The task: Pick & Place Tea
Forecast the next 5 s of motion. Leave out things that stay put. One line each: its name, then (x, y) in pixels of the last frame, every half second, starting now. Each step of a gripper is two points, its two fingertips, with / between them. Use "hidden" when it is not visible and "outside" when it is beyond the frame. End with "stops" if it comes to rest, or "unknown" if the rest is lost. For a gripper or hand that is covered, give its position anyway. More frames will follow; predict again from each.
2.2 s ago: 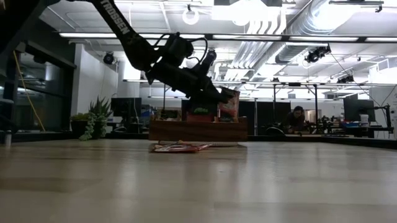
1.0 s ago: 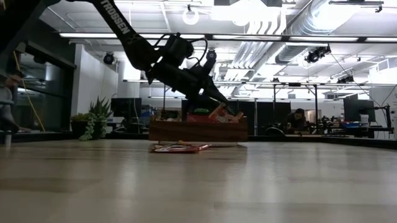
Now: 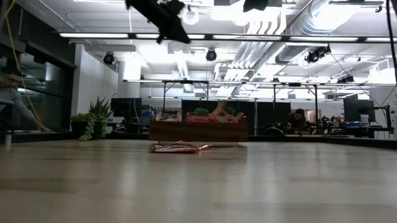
robot's left gripper: (192, 43)/(192, 43) (157, 24)/(157, 24) (129, 25)/(129, 25) (121, 21)/(121, 21) (120, 22)/(120, 22) (119, 24)/(119, 24) stops
robot's right gripper: (244, 7)/(243, 11) (232, 50)/(232, 53) (227, 53)/(226, 57) (234, 103)/(234, 106) (234, 107)/(234, 109) (230, 106)/(230, 108) (222, 101)/(222, 103) (221, 106)/(221, 108) (220, 105)/(220, 107) (221, 109)/(221, 111) (221, 110)/(221, 111)

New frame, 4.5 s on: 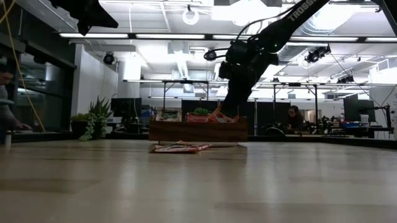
red-orange tea packet: (223, 121) (223, 121) (227, 117) (232, 111) (226, 108) (225, 108) (228, 118) (231, 126) stops
robot's right gripper: (221, 109)/(221, 111) (221, 110)/(221, 111) (226, 98)/(226, 98) (232, 101)/(232, 101) (222, 97)/(222, 97) (226, 99)/(226, 99) (225, 105)/(225, 105) (225, 117)/(225, 117) (221, 113)/(221, 113) (221, 110)/(219, 109) (216, 87)/(214, 88)

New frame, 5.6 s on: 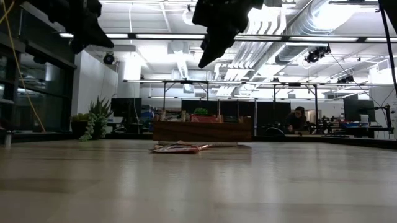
red-orange tea packet: (176, 149) (176, 149) (176, 149) (176, 149) (176, 149) (176, 149) (174, 149) (169, 149) (166, 149) stops
robot's left gripper: (114, 46)/(114, 46) (111, 68)/(111, 68) (117, 78)/(117, 78) (128, 89)/(128, 89) (145, 110)/(145, 110) (153, 112)/(153, 112) (143, 124)/(143, 124) (137, 128)/(137, 127) (126, 145)/(141, 131) (135, 159)/(152, 143) (139, 158)/(155, 142)
robot's right gripper: (202, 62)/(200, 65) (189, 78)/(189, 78) (189, 97)/(189, 97) (192, 107)/(192, 107) (188, 114)/(188, 114) (185, 129)/(185, 129) (191, 150)/(191, 150) (189, 157)/(189, 157) (188, 157)/(188, 157) (187, 156)/(187, 156) (184, 155)/(184, 155)

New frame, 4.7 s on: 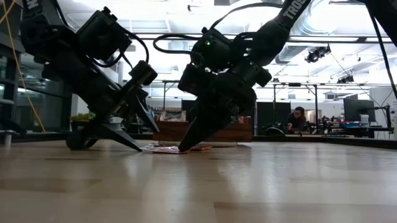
red-orange tea packet: (165, 149) (165, 148) (165, 147) (165, 146) (167, 141) (175, 115) (189, 69) (201, 65) (219, 83) (229, 87) (229, 95)
robot's left gripper: (135, 160)/(151, 144) (143, 159)/(159, 143) (146, 161)/(156, 152) (149, 158)/(149, 158) (150, 155)/(150, 155) (168, 116)/(168, 116) (182, 66)/(182, 66) (197, 62)/(197, 62) (213, 83)/(213, 83) (222, 87)/(222, 87) (225, 100)/(225, 100)
robot's right gripper: (186, 156)/(186, 156) (184, 154)/(184, 154) (184, 154)/(184, 154) (184, 152)/(184, 152) (193, 106)/(193, 106) (222, 51)/(222, 52) (244, 52)/(244, 52) (264, 52)/(264, 52) (276, 42)/(276, 42) (282, 45)/(282, 45) (282, 45)/(282, 45)

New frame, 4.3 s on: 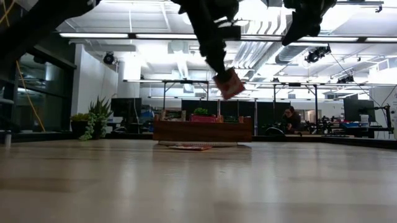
red-orange tea packet: (229, 84) (229, 92) (229, 101) (229, 109) (231, 108) (228, 118) stops
robot's left gripper: (224, 77)/(224, 77) (225, 96)/(225, 96) (224, 102)/(224, 102) (223, 103)/(223, 103) (226, 102)/(226, 102) (222, 102)/(223, 103) (220, 93)/(221, 94) (214, 92)/(215, 92) (200, 52)/(202, 51) (177, 29)/(179, 28) (157, 42)/(159, 41)
robot's right gripper: (281, 45)/(281, 45) (282, 45)/(282, 45) (282, 45)/(282, 45) (282, 45)/(282, 46) (282, 45)/(282, 46) (282, 45)/(282, 45) (282, 45)/(282, 45) (282, 44)/(282, 45) (250, 47)/(250, 47) (229, 63)/(229, 68) (228, 85)/(225, 89)

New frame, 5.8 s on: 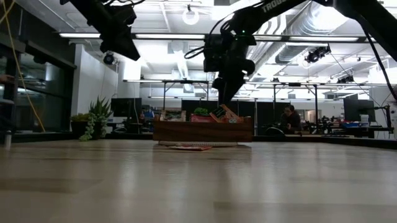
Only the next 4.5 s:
red-orange tea packet: (226, 119) (226, 120) (225, 119) (223, 117) (220, 110) (218, 97) (221, 101) (230, 107) (230, 116) (231, 123)
robot's right gripper: (224, 104)/(220, 107) (223, 106)/(221, 108) (222, 107)/(222, 107) (220, 105)/(220, 105) (218, 94)/(218, 94) (221, 84)/(221, 84) (224, 88)/(224, 88) (232, 93)/(232, 93) (233, 104)/(233, 104) (235, 108)/(235, 108)

